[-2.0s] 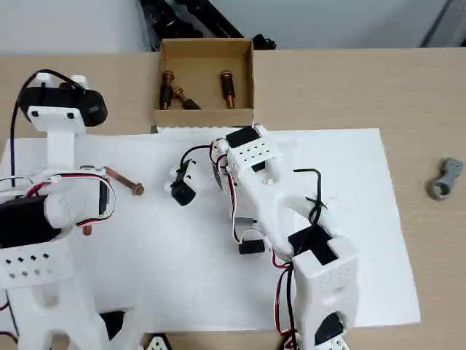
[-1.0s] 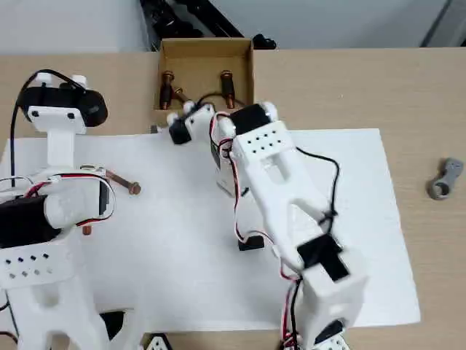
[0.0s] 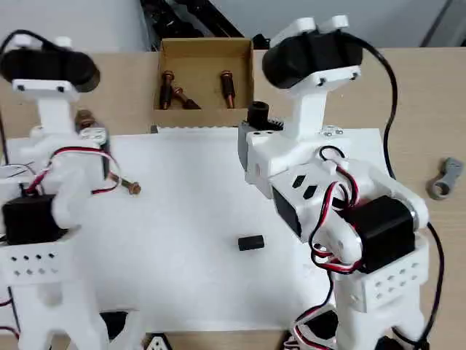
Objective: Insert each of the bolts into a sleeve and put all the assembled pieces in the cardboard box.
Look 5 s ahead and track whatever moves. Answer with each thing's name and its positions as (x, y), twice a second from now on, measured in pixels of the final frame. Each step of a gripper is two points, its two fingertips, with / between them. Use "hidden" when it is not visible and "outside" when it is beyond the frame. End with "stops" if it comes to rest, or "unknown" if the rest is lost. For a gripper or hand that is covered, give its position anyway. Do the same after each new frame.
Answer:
copper bolt: (87, 145) (145, 98) (161, 94) (223, 108) (235, 113) (235, 117) (235, 121) (235, 122) (236, 121) (229, 140) (224, 155)
black sleeve: (258, 117) (256, 140) (263, 151) (242, 166) (239, 174) (239, 174) (238, 174) stops
left gripper: (80, 134)/(94, 133) (137, 85)/(152, 82) (153, 81)/(171, 79) (217, 96)/(235, 95) (230, 98)/(249, 98) (231, 103)/(249, 103) (230, 106)/(248, 106) (230, 107)/(247, 106) (230, 106)/(248, 105) (223, 128)/(240, 127) (215, 140)/(239, 141)
right gripper: (245, 125)/(267, 122) (244, 149)/(266, 144) (250, 153)/(273, 147) (232, 167)/(251, 157) (228, 177)/(246, 159) (229, 176)/(247, 159) (227, 178)/(246, 161) (225, 180)/(243, 162) stops

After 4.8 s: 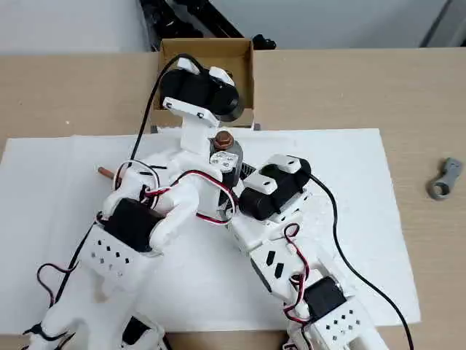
copper bolt: (224, 155) hidden (248, 87) (236, 61) (229, 78) (224, 87) stops
black sleeve: (233, 178) (237, 173) (247, 92) (236, 63) (227, 82) (217, 100) (215, 98) stops
left gripper: (217, 144)/(234, 142) (211, 134)/(247, 139) (115, 106)/(138, 103) (91, 129)/(107, 122) (89, 147)/(102, 143) (98, 162)/(108, 160) (104, 165)/(108, 175) (109, 169)/(108, 188) (116, 170)/(113, 185) (120, 176)/(120, 189) (118, 177)/(120, 188)
right gripper: (222, 183)/(241, 165) (227, 179)/(247, 160) (237, 96)/(256, 88) (226, 67)/(245, 63) (220, 80)/(239, 76) (223, 81)/(244, 78) (248, 90)/(265, 87) (269, 97)/(283, 95) (257, 101)/(271, 98) (255, 101)/(269, 98) (254, 122)/(268, 119)

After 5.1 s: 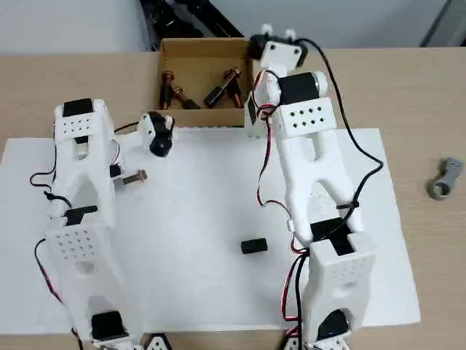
copper bolt: (125, 181) (101, 168) (87, 187) (87, 186) (85, 186) (82, 186) (82, 185) (80, 183) (78, 182) hidden hidden
left gripper: (117, 177)/(120, 187) (99, 162)/(107, 169) (85, 181)/(93, 188) (86, 180)/(94, 187) (84, 179)/(97, 191) (82, 178)/(102, 195) (81, 177)/(99, 192) (79, 175)/(94, 188) (77, 174)/(88, 184) (77, 174)/(86, 183) (77, 173)/(86, 181)
right gripper: (254, 127)/(267, 124) (262, 139)/(276, 135) (279, 193)/(293, 189) (293, 204)/(307, 201) (299, 209)/(312, 206) (299, 208)/(313, 205) (300, 208)/(314, 205) (300, 208)/(314, 205) (300, 208)/(314, 205) (299, 210)/(313, 207) (297, 214)/(310, 210)

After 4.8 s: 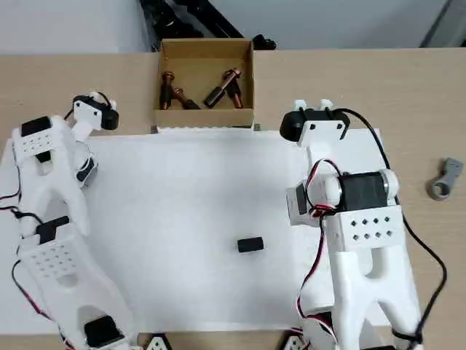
copper bolt: hidden (74, 177) (67, 185) (59, 194) (59, 211) (55, 222) (52, 224) (52, 224) (53, 224) (55, 216) (81, 176)
black sleeve: (250, 244) (249, 244) (249, 244) (249, 244) (249, 244) hidden hidden hidden hidden (255, 192) (237, 184)
left gripper: (78, 175)/(87, 183) (75, 170)/(84, 177) (66, 180)/(76, 185) (55, 193)/(66, 197) (54, 209)/(66, 210) (50, 218)/(63, 219) (46, 220)/(59, 220) (46, 220)/(59, 220) (47, 221)/(60, 221) (48, 211)/(62, 210) (73, 169)/(91, 167)
right gripper: (299, 213)/(312, 209) (294, 217)/(307, 210) (288, 228)/(294, 213) (283, 241)/(280, 215) (264, 254)/(252, 225) (248, 257)/(230, 230) (245, 255)/(225, 230) (238, 242)/(229, 227) (246, 225)/(253, 210) (245, 202)/(264, 188) (224, 188)/(247, 177)

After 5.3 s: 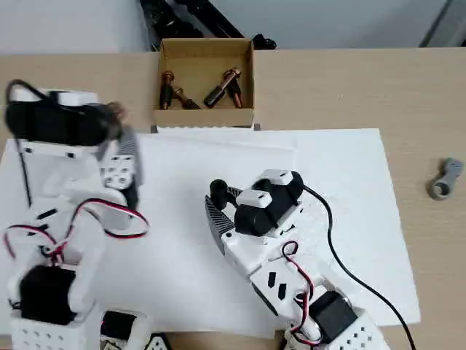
copper bolt: (116, 136) (180, 132) (212, 145) (217, 148) (218, 154) (218, 171) (230, 182) (240, 103) (229, 70) (219, 78) (211, 85)
black sleeve: (219, 194) (219, 194) (219, 194) (220, 193) (221, 194) (221, 195) (230, 183) (239, 104) (229, 71) (219, 80) (211, 87)
left gripper: (109, 129)/(128, 126) (173, 126)/(192, 126) (206, 138)/(224, 140) (211, 141)/(229, 143) (213, 147)/(230, 149) (213, 165)/(229, 166) (194, 173)/(224, 182) (98, 141)/(114, 140) (49, 160)/(63, 158) (48, 161)/(61, 160) (48, 163)/(60, 162)
right gripper: (206, 197)/(228, 187) (206, 197)/(228, 187) (208, 198)/(228, 187) (210, 198)/(229, 187) (210, 198)/(230, 187) (210, 199)/(231, 189) (220, 186)/(240, 174) (226, 108)/(249, 99) (218, 69)/(239, 64) (209, 80)/(229, 76) (202, 88)/(221, 84)

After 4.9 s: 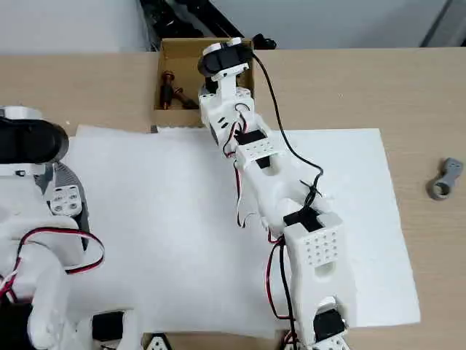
copper bolt: (211, 85) (212, 88) (210, 100) stops
black sleeve: (211, 87) (212, 87) hidden (216, 106) stops
left gripper: (47, 163)/(60, 162) (48, 164)/(60, 163) (48, 164)/(60, 163) (49, 161)/(62, 161) (56, 151)/(67, 151) (54, 168)/(65, 167) (75, 202)/(85, 200) (87, 225)/(98, 223) stops
right gripper: (202, 89)/(221, 85) (202, 86)/(224, 82) (203, 81)/(232, 76) (213, 77)/(237, 74) (243, 117)/(262, 114) (274, 176)/(289, 176) (290, 207)/(300, 204) (286, 222)/(296, 220) stops

